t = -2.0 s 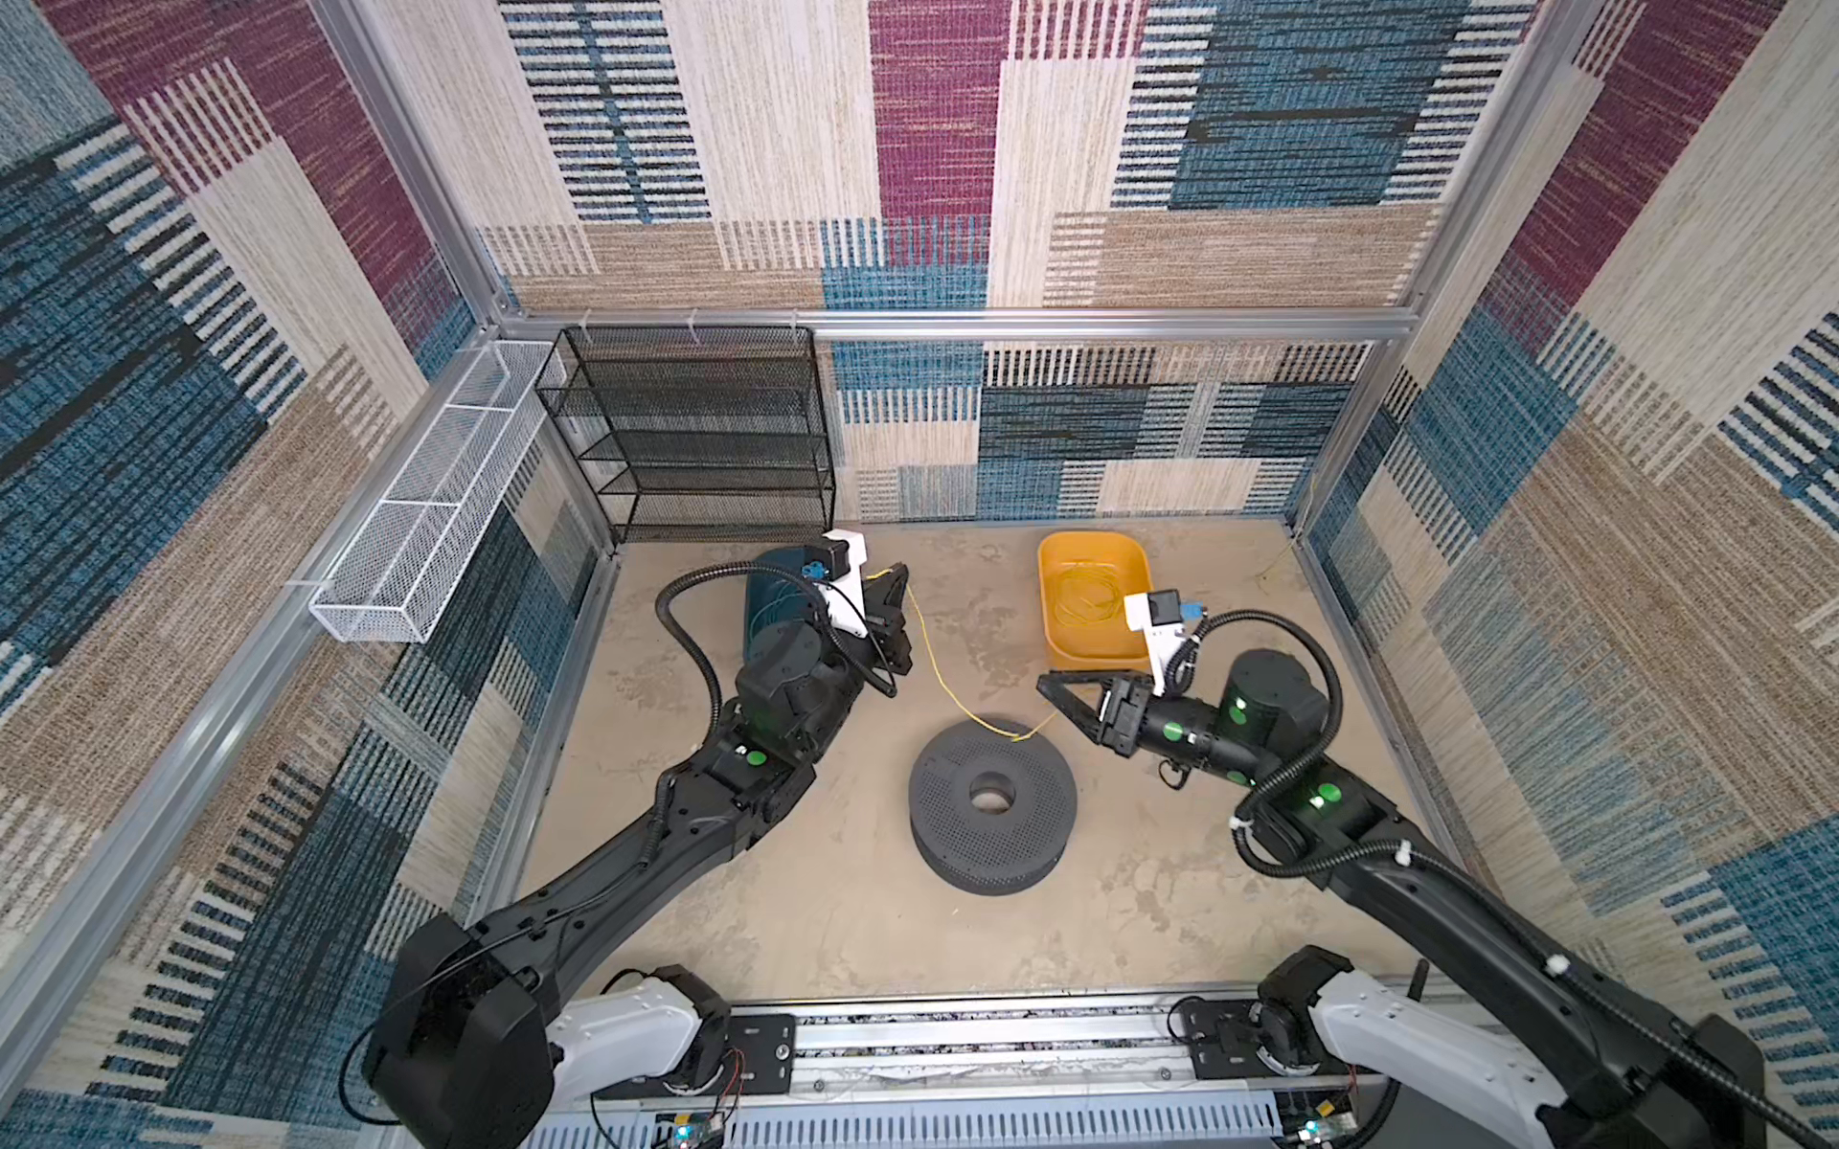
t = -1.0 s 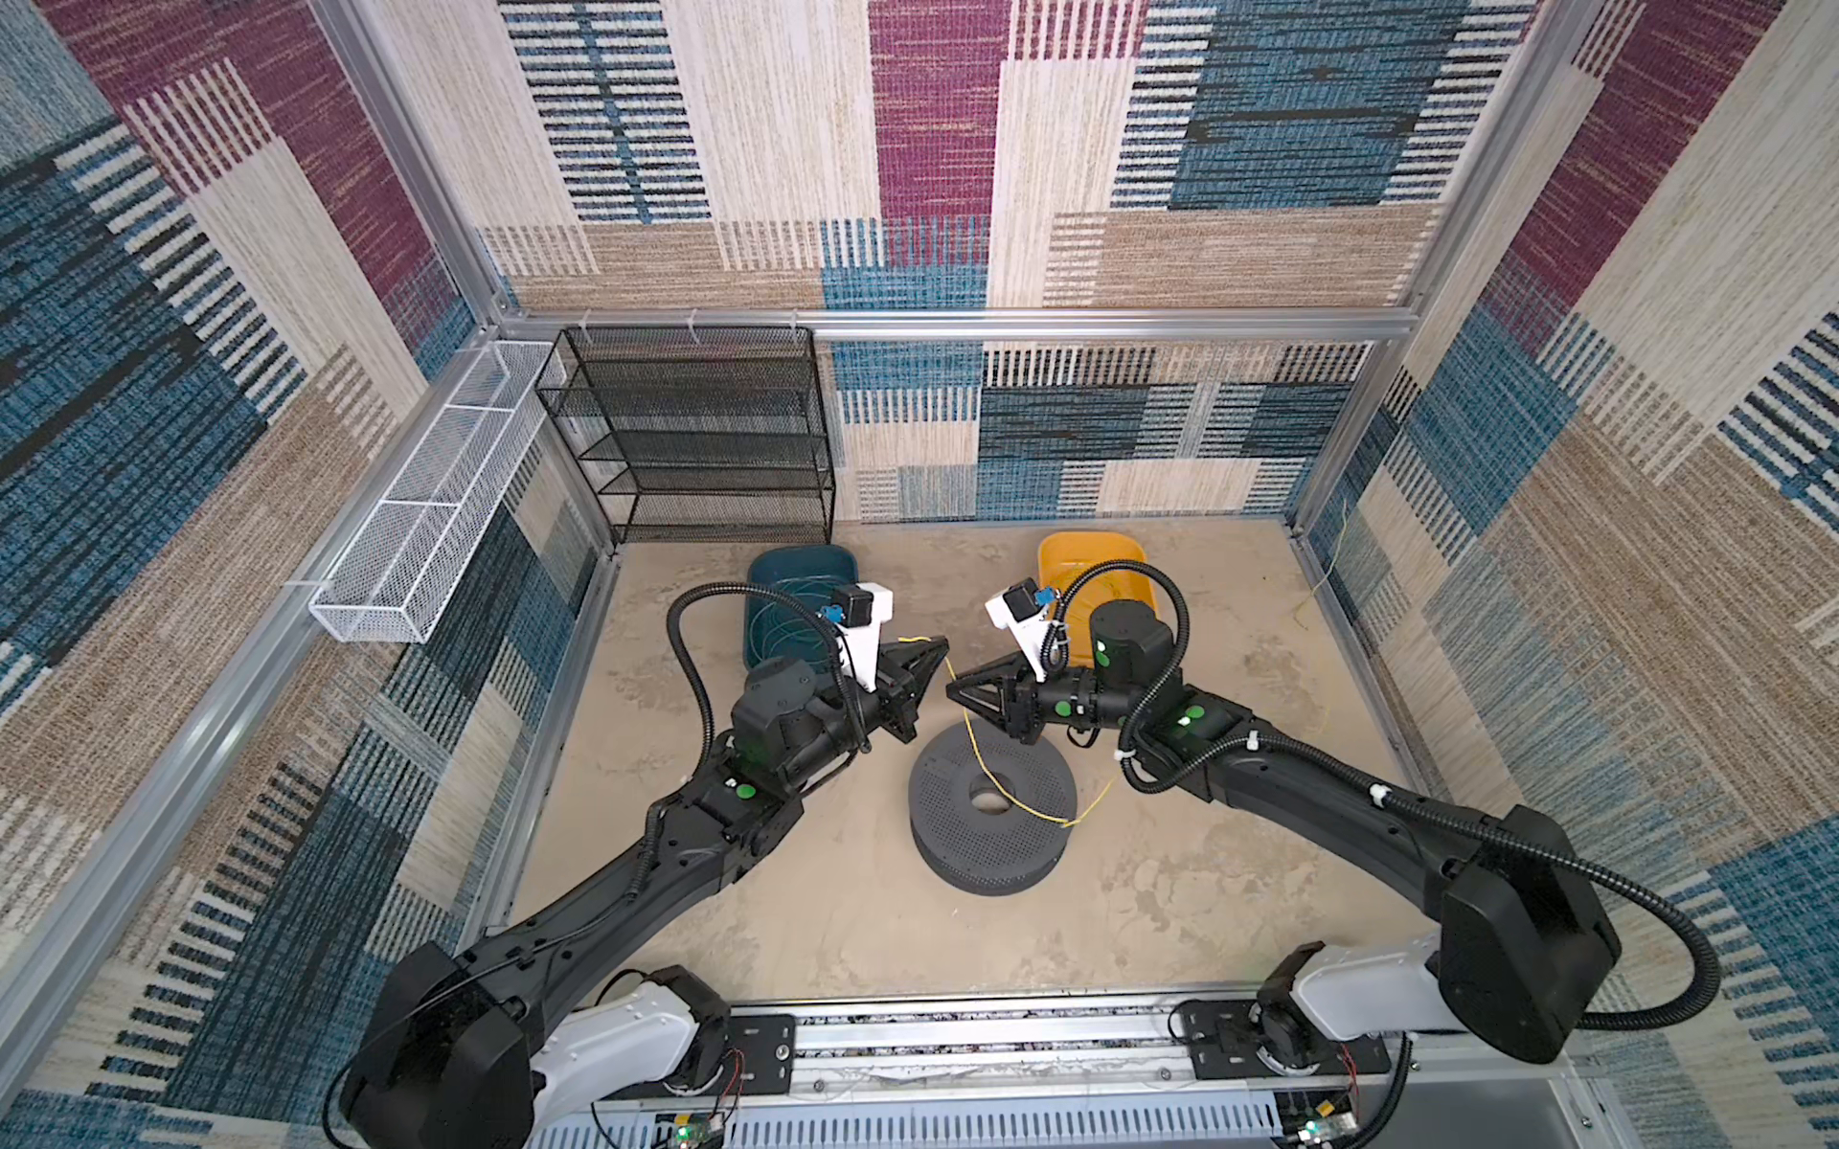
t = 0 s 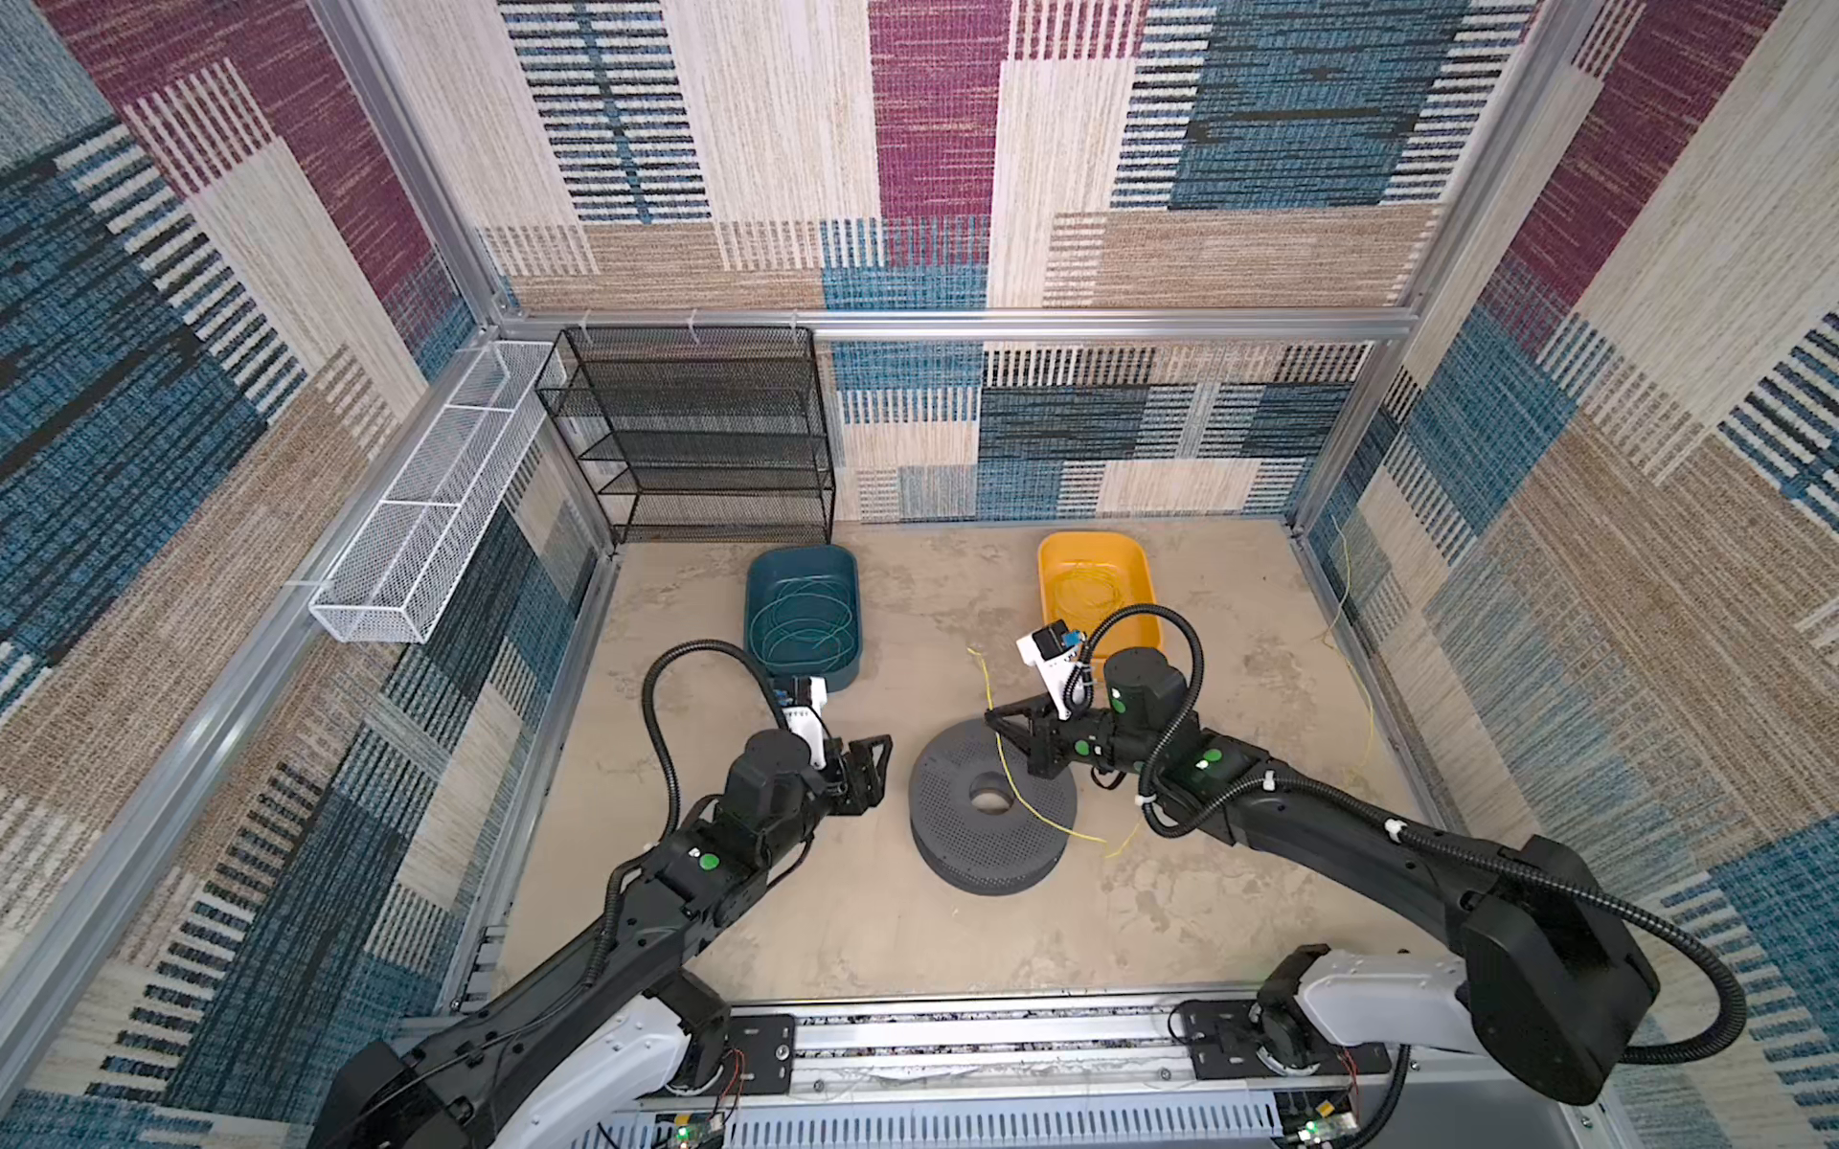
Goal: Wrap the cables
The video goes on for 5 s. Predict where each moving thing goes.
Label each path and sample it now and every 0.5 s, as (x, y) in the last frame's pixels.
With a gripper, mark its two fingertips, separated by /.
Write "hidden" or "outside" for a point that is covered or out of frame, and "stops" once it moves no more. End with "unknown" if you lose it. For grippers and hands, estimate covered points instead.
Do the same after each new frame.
dark grey spool: (991, 804) (991, 804) (1005, 800) (977, 771) (937, 737) (905, 710) (903, 712) (905, 718) (903, 733) (914, 735) (937, 730)
robot's left gripper: (842, 744)/(888, 741) (880, 794)/(917, 786) (936, 777)/(939, 776) (932, 728)/(934, 728) (904, 690)/(906, 690) (936, 676)/(938, 676) (905, 689)/(949, 695) (841, 709)/(880, 717) (854, 734)/(866, 736) (884, 723)/(886, 723) (909, 721)/(915, 723)

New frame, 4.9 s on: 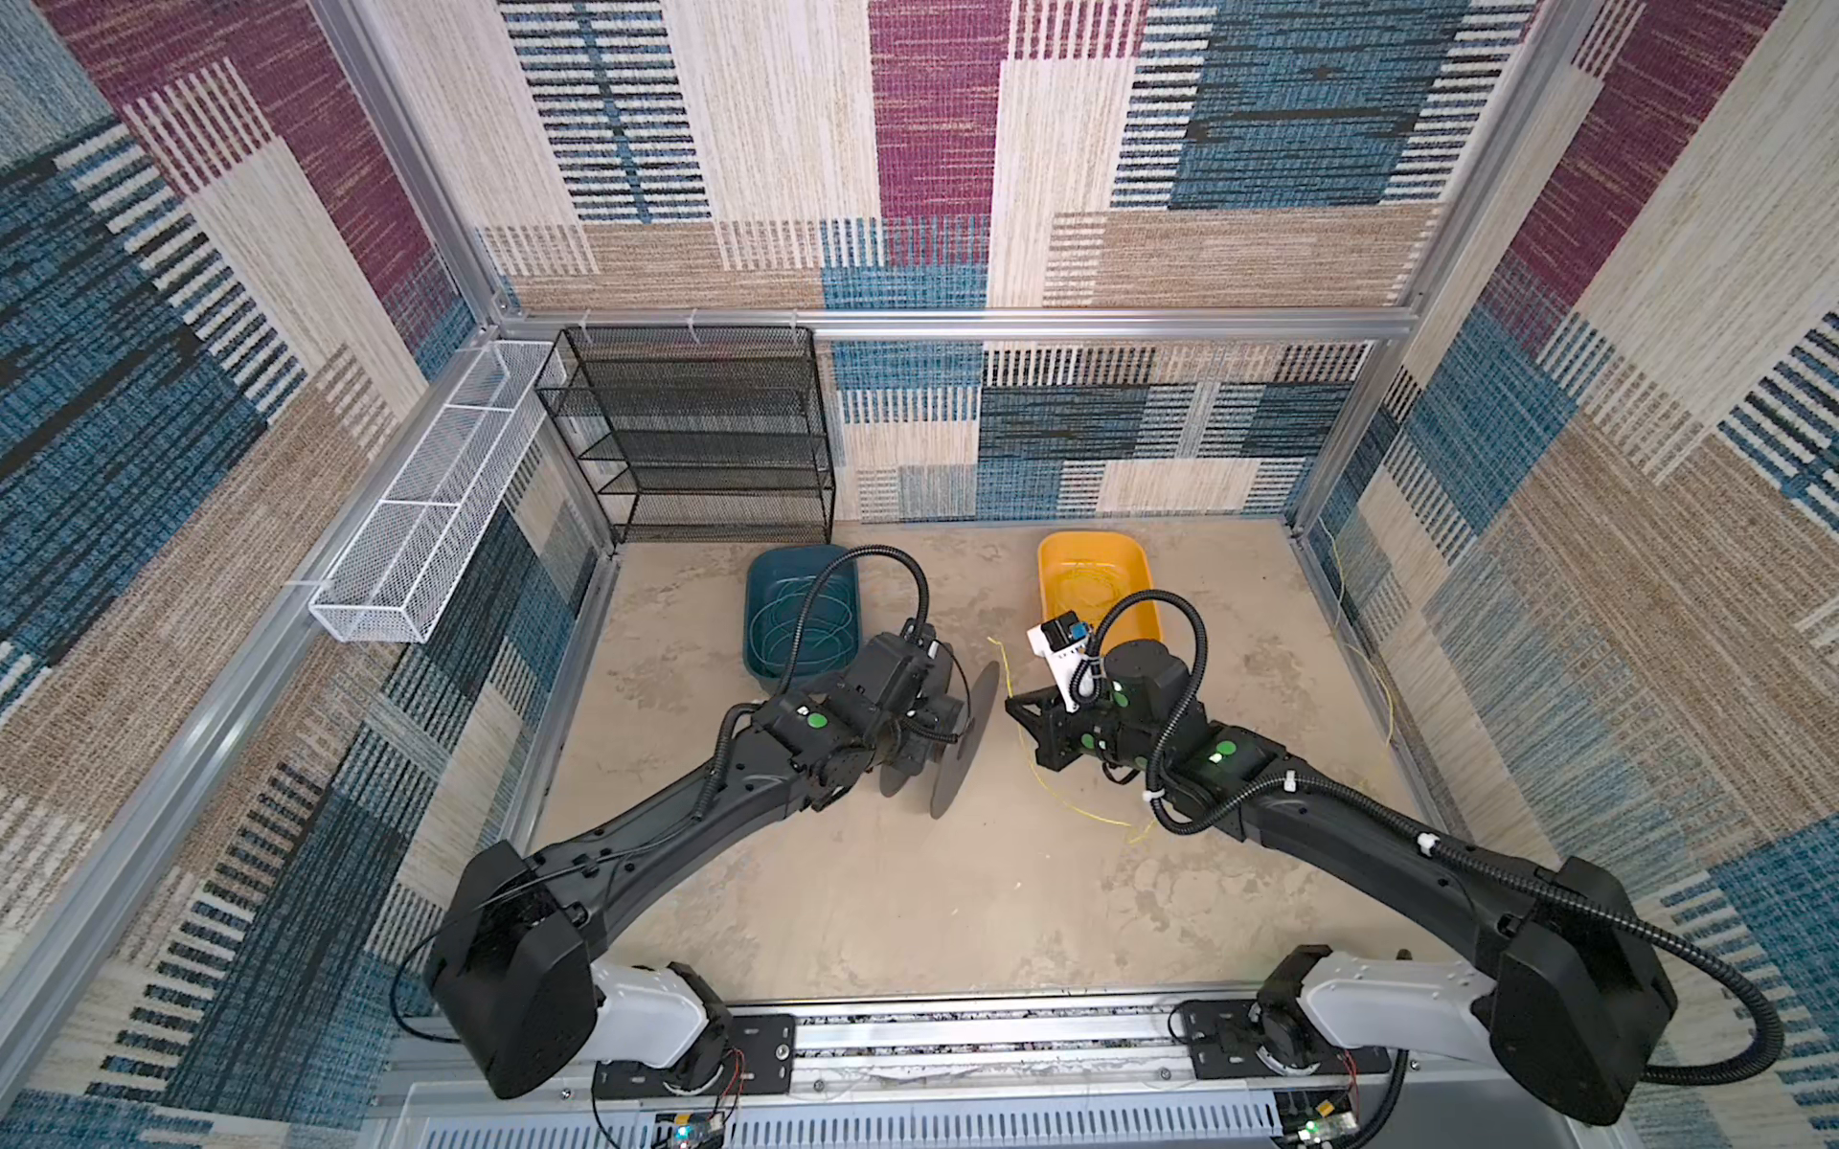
yellow cable: (1149, 822) (1146, 818) (1138, 826) (1125, 847) (1113, 868) (1106, 882) (1101, 890) stops
robot's right gripper: (1007, 705)/(1009, 704) (996, 700)/(998, 699) (993, 692)/(995, 692) (954, 713)/(956, 712) (947, 764)/(947, 764) (941, 799)/(942, 799) (926, 820)/(926, 820) stops

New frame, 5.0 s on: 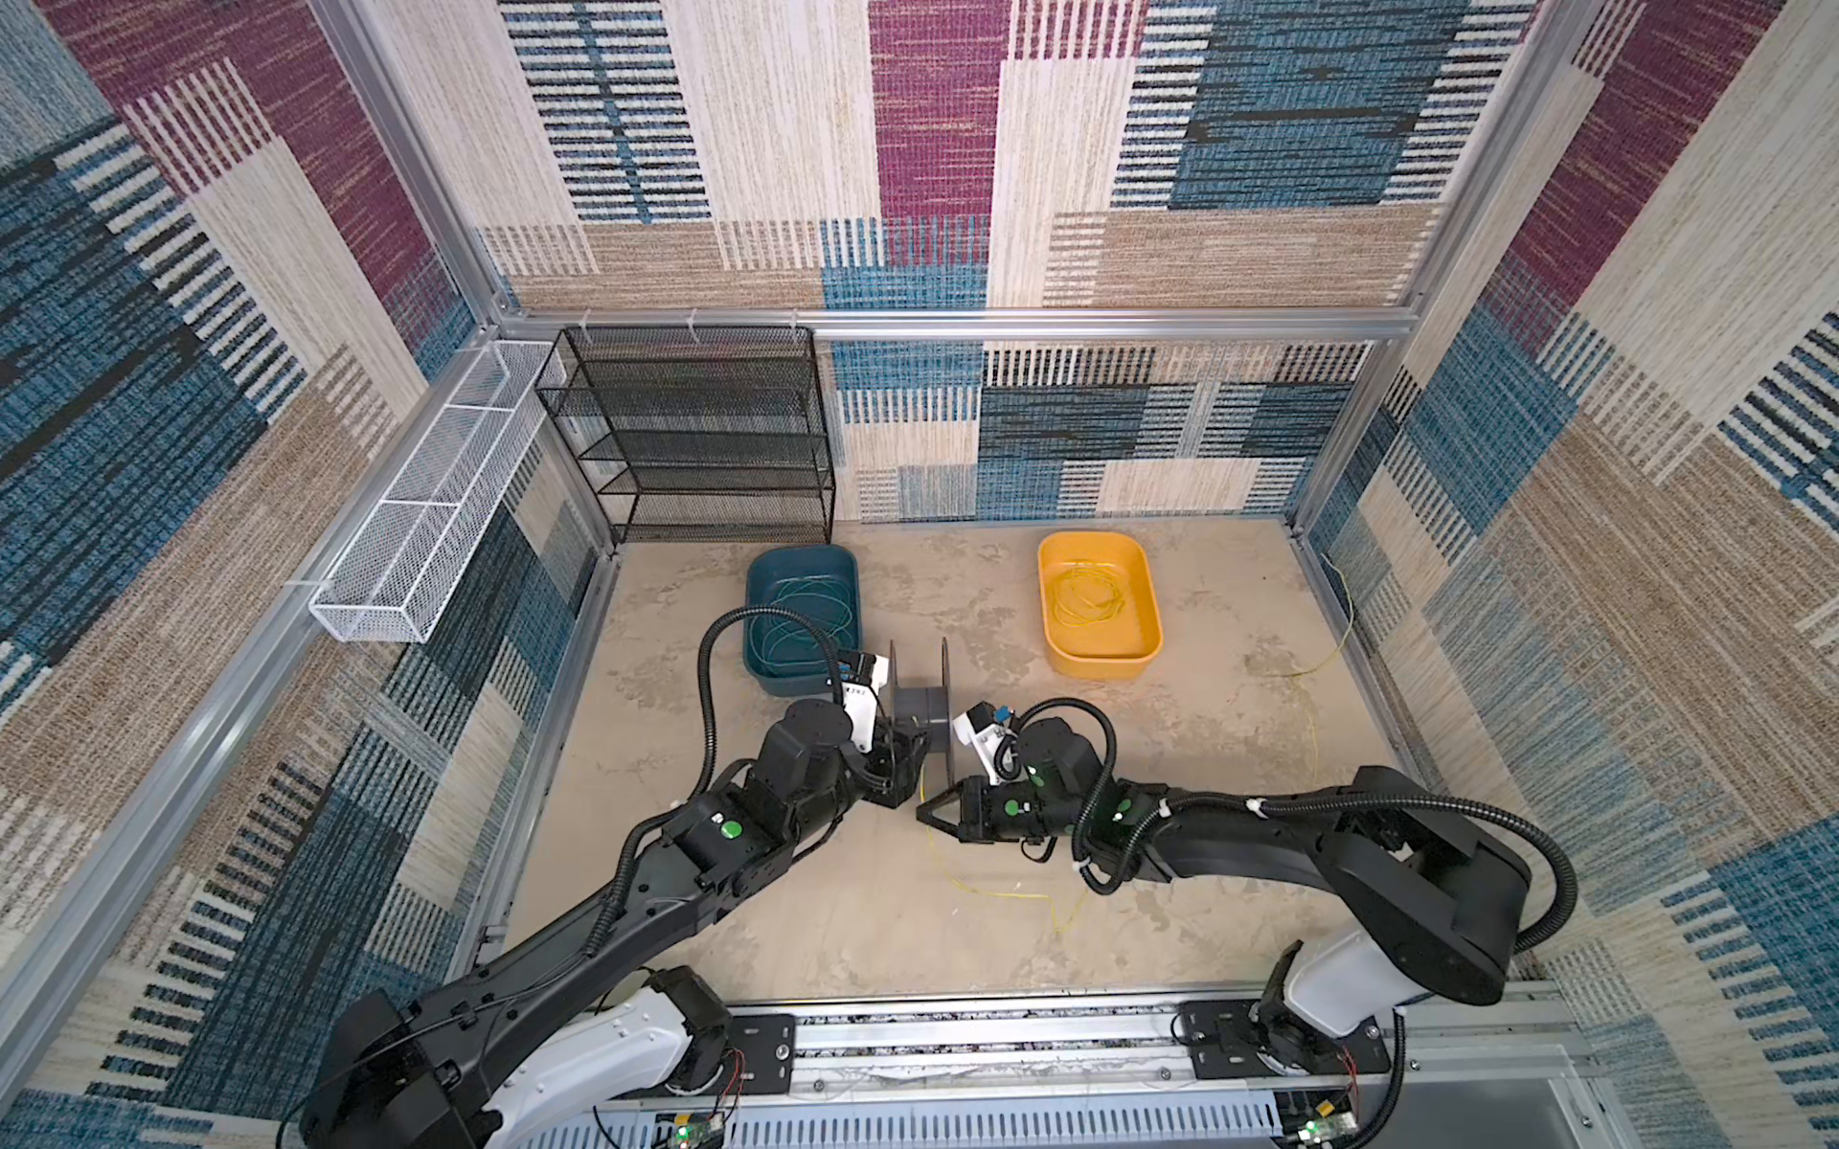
yellow cable: (1092, 890) (1092, 897) (1092, 899) (1088, 899) (1086, 899) (1086, 899) (1085, 898) (1079, 890) (1075, 878) (1070, 864) (1059, 849)
dark grey spool: (919, 718) (922, 718) (922, 714) (922, 708) (919, 705) (920, 710) (923, 710) (925, 701) (923, 691) (905, 699) (877, 676)
robot's left gripper: (891, 723)/(930, 733) (891, 733)/(926, 742) (892, 733)/(925, 740) (890, 733)/(915, 737) (891, 738)/(902, 739) (889, 740)/(891, 740) (885, 739)/(887, 740) (883, 725)/(885, 725) (881, 714)/(883, 714) (865, 721)/(867, 721) (837, 700)/(839, 700)
robot's right gripper: (918, 815)/(919, 816) (916, 821)/(918, 821) (917, 820)/(918, 820) (914, 824)/(915, 824) (911, 819)/(912, 819) (907, 820)/(909, 820) (895, 822)/(914, 820) (899, 828)/(928, 821) (926, 831)/(959, 818) (955, 761)/(995, 748) (1070, 820)/(1114, 833)

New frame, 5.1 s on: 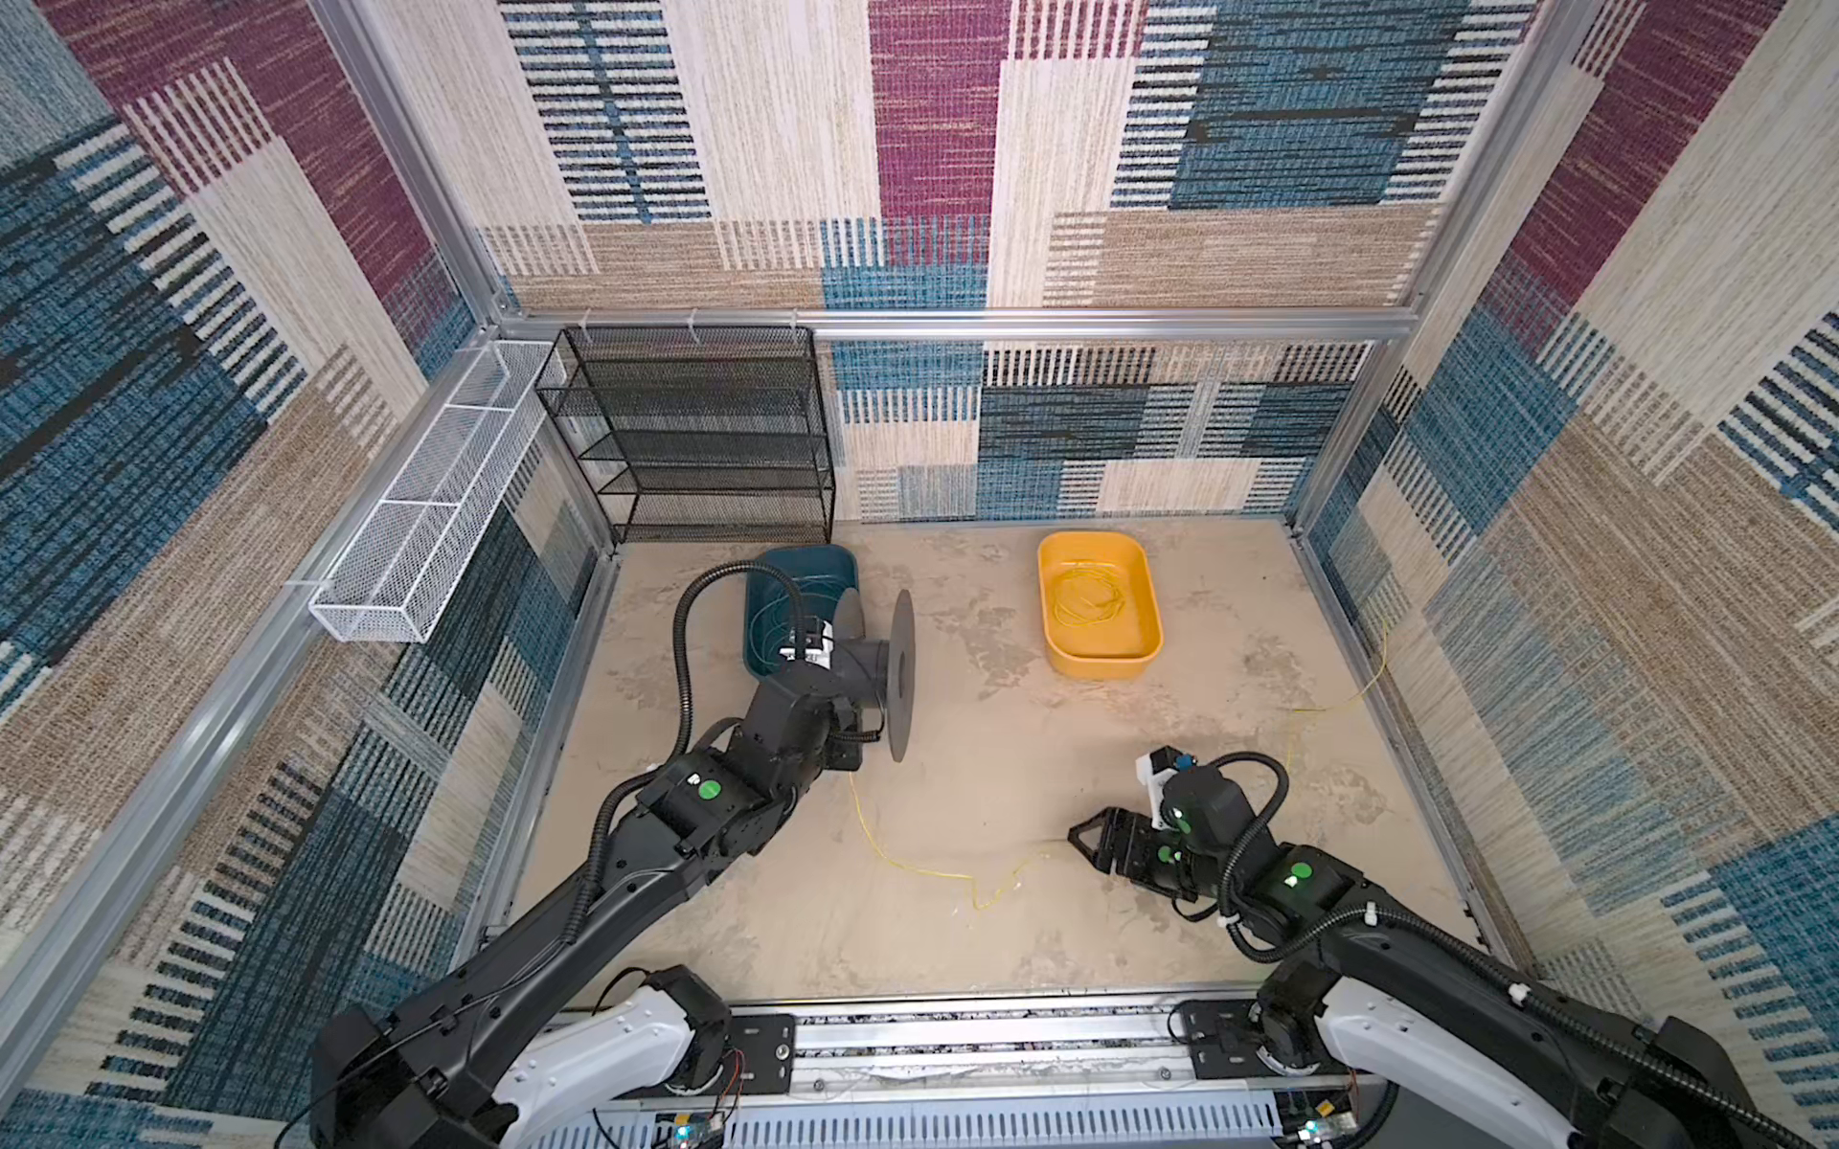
yellow cable: (1057, 847) (1057, 854) (1057, 856) (1057, 853) (1060, 824) (1058, 757) (1047, 652) (1035, 549) (1034, 512) (1029, 508) (1023, 557)
dark grey spool: (874, 672) (896, 681) (917, 678) (908, 672) (905, 672) (911, 709) (921, 745) (943, 779) (941, 753) (940, 721) (922, 675)
robot's left gripper: (836, 699)/(838, 699) (841, 707)/(843, 708) (861, 705)/(863, 706) (856, 701)/(858, 701) (851, 702)/(853, 702) (851, 726)/(852, 726) (856, 760)/(857, 761) (889, 778)/(890, 779) (898, 754)/(900, 754) (905, 722)/(907, 723) (888, 682)/(890, 682)
robot's right gripper: (1070, 837)/(1112, 854) (1060, 845)/(1091, 876) (1052, 837)/(1079, 866) (1054, 837)/(1070, 858) (1063, 804)/(1064, 806) (1069, 743)/(1071, 744) (1047, 635)/(1049, 635) (1014, 560)/(1015, 560) (994, 547)/(995, 547) (964, 564)/(965, 564) (960, 631)/(961, 631)

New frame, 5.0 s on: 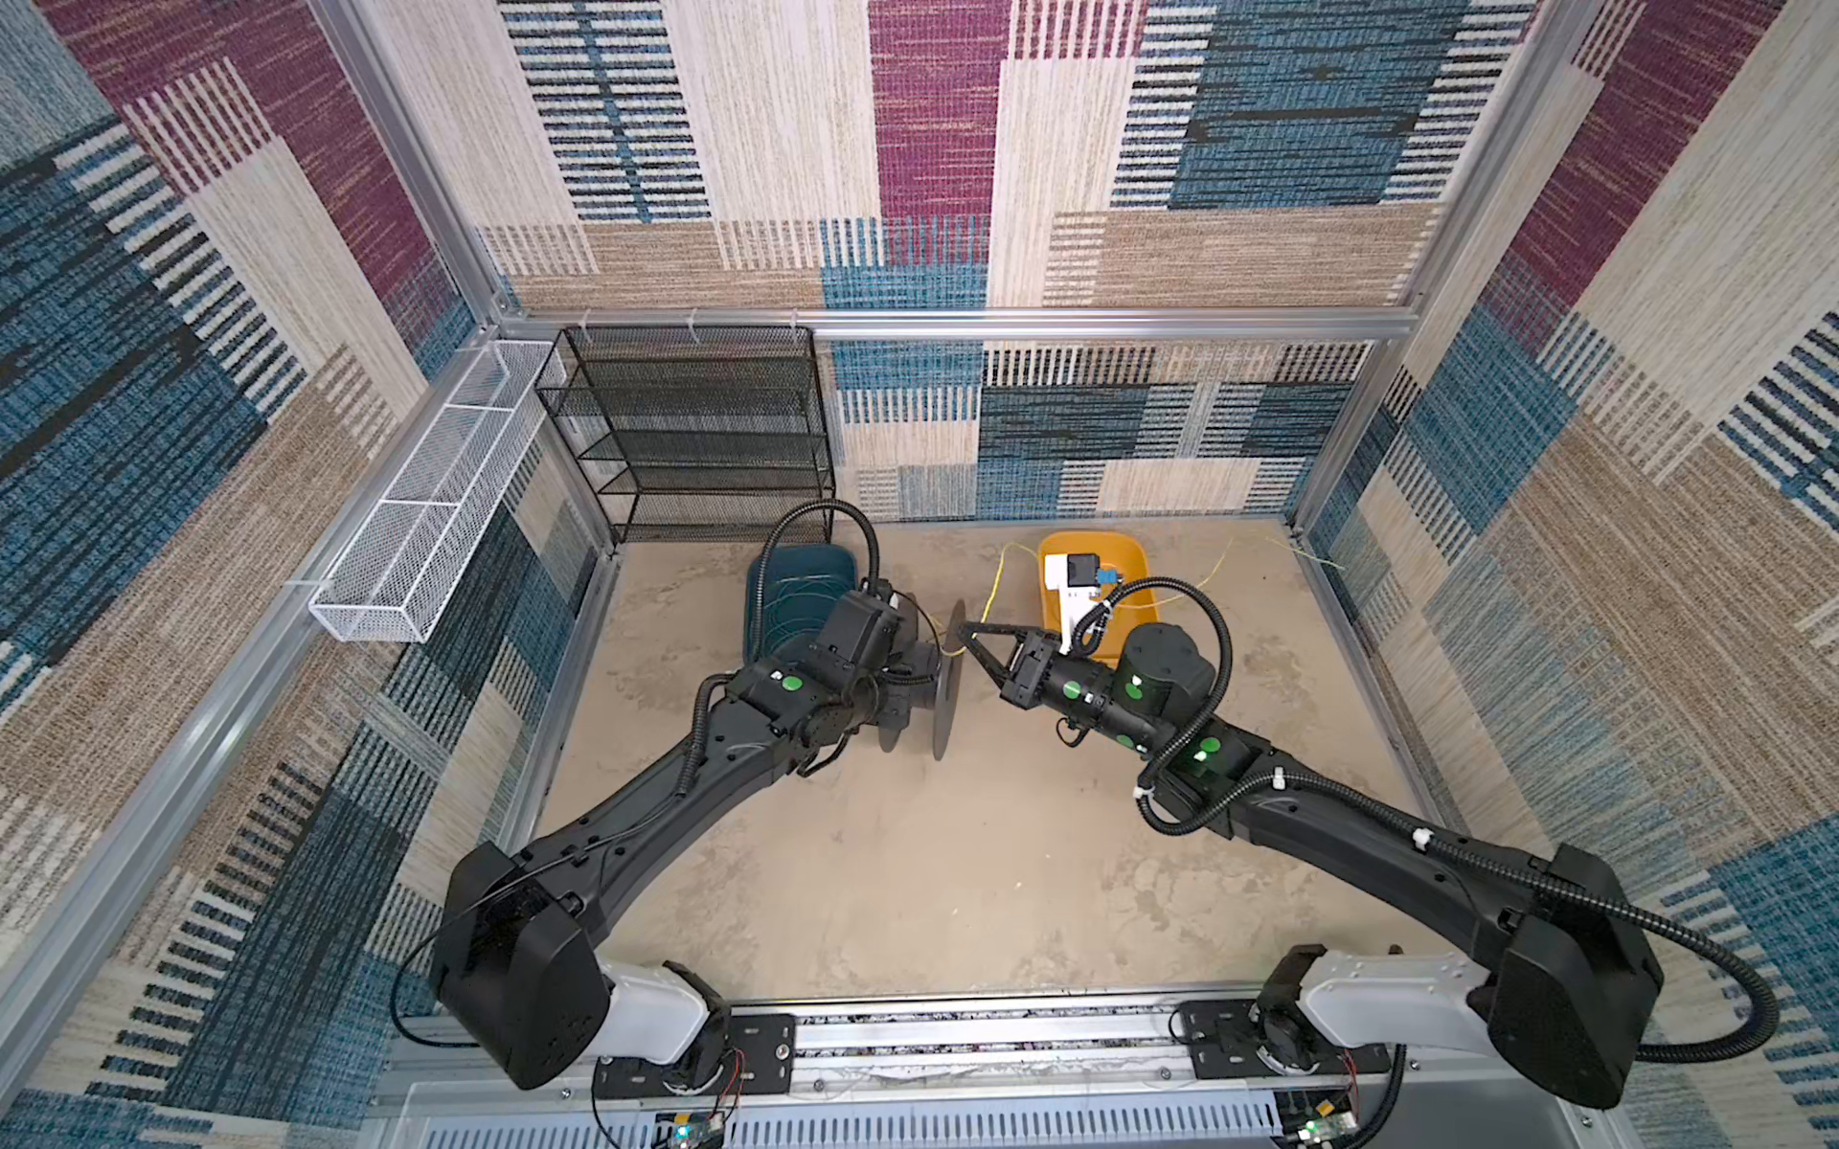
yellow cable: (1023, 557) (997, 623) (1000, 666) (993, 702) (1004, 704) (1010, 722) (1013, 702) (1088, 646) (1120, 607) (1105, 620) (1084, 638)
dark grey spool: (922, 675) (908, 626) (905, 597) (893, 557) (892, 576) (886, 648) (895, 697) (911, 719) (959, 757) stops
robot's left gripper: (888, 682)/(890, 682) (872, 639)/(874, 639) (862, 616)/(864, 615) (851, 593)/(853, 593) (847, 593)/(849, 593) (841, 676)/(843, 676) (854, 701)/(856, 701) (869, 720)/(870, 720) (909, 764)/(910, 764) stops
robot's right gripper: (960, 631)/(961, 631) (963, 706)/(964, 706) (976, 750)/(977, 751) (985, 797)/(986, 797) (993, 773)/(995, 774) (1002, 787)/(1003, 788) (988, 752)/(989, 751) (1066, 686)/(1067, 686) (1093, 637)/(1095, 637) (1070, 676)/(1071, 676) (1060, 696)/(1061, 696)

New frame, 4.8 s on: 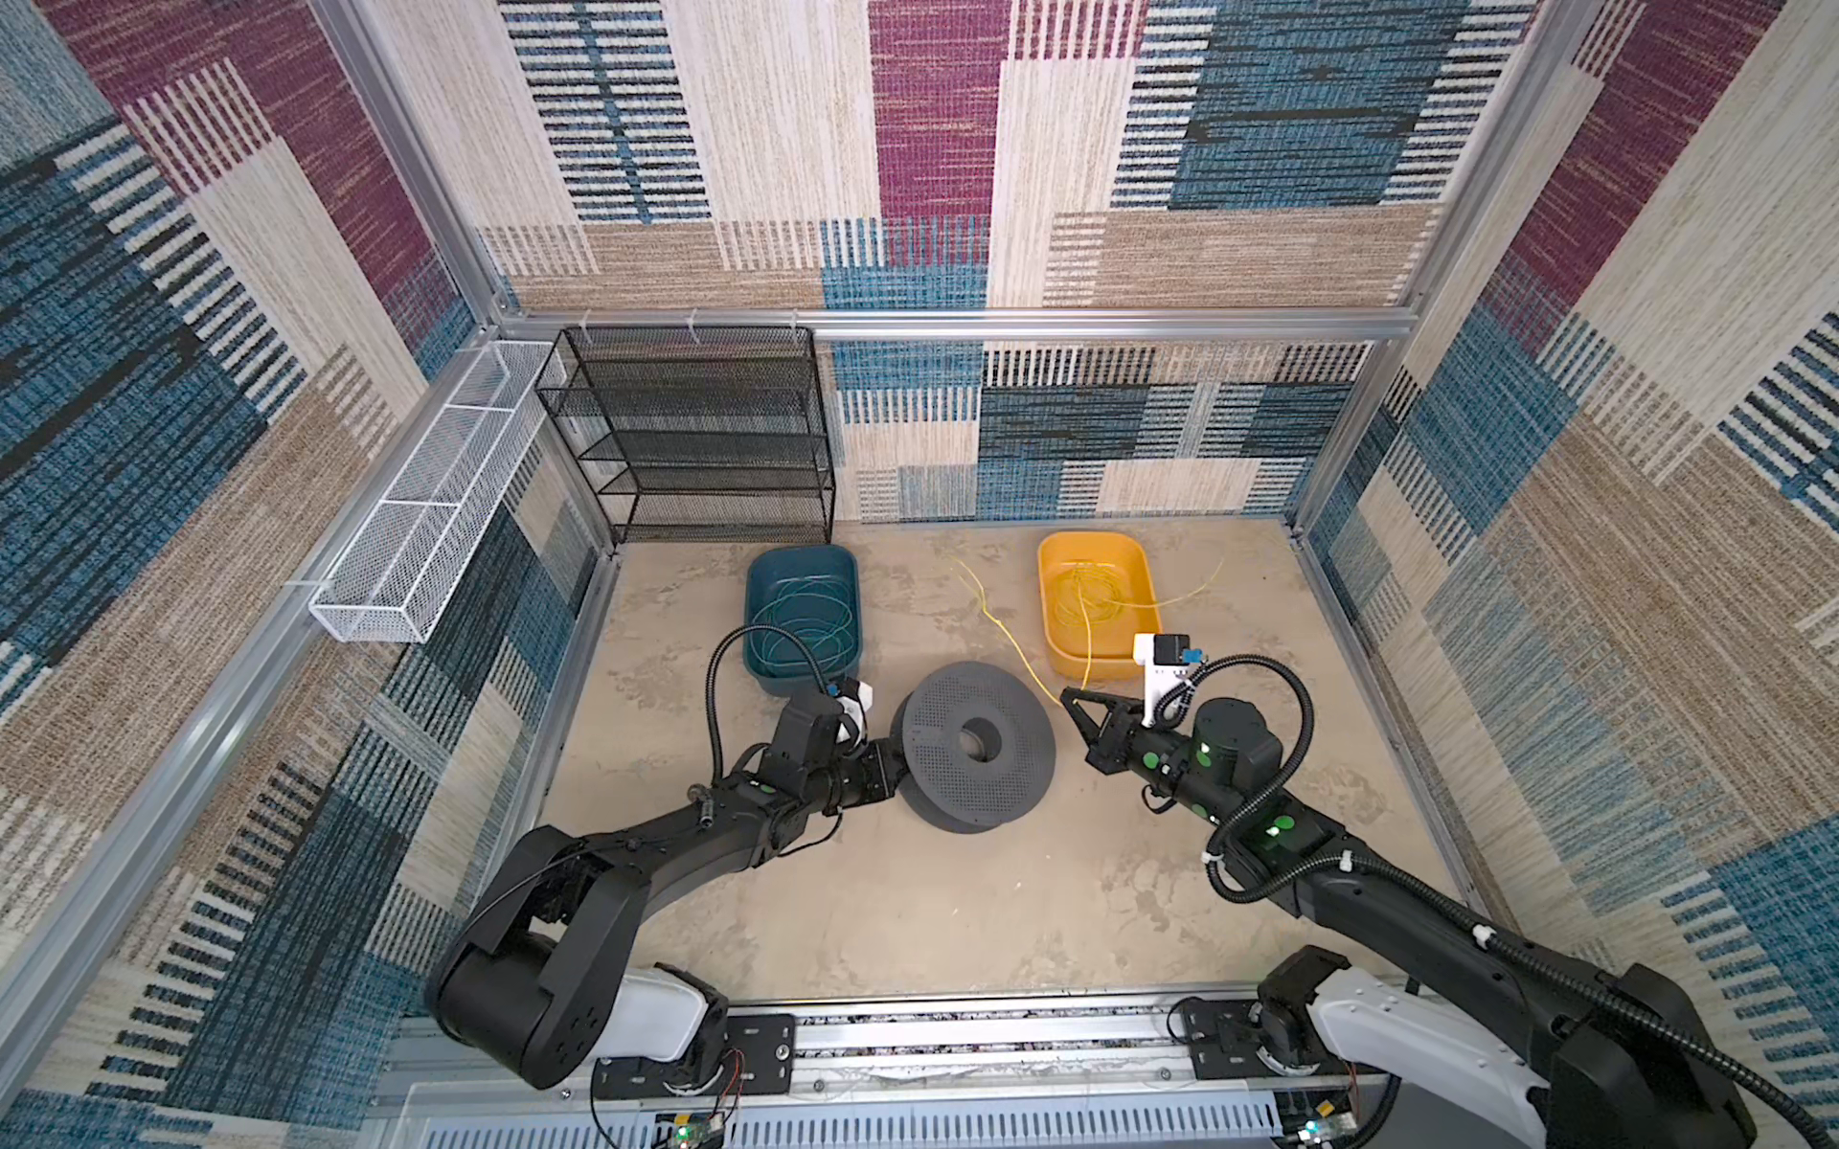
yellow cable: (1089, 638) (1077, 638) (1077, 638) (1046, 638) (1043, 641) (1043, 643) (1046, 649) (1058, 621) (1034, 597) (1049, 691) (1006, 698)
robot's left gripper: (905, 770)/(907, 770) (889, 791)/(897, 789) (859, 788)/(887, 780) (784, 688)/(826, 685) (889, 638)/(924, 675) (924, 628)/(949, 663) (930, 641)/(935, 649) (930, 666)/(931, 667) (950, 695)/(951, 696) (982, 735)/(983, 735) (1006, 706)/(1007, 706)
robot's right gripper: (1063, 695)/(1065, 695) (1054, 691)/(1056, 691) (1055, 685)/(1056, 685) (1037, 689)/(1039, 688) (1035, 691)/(1036, 691) (1037, 700)/(1038, 700) (1039, 704)/(1040, 703) (1059, 638)/(1060, 638) (1043, 574)/(1045, 574) (1059, 544)/(1071, 548) (1109, 584)/(1142, 588)

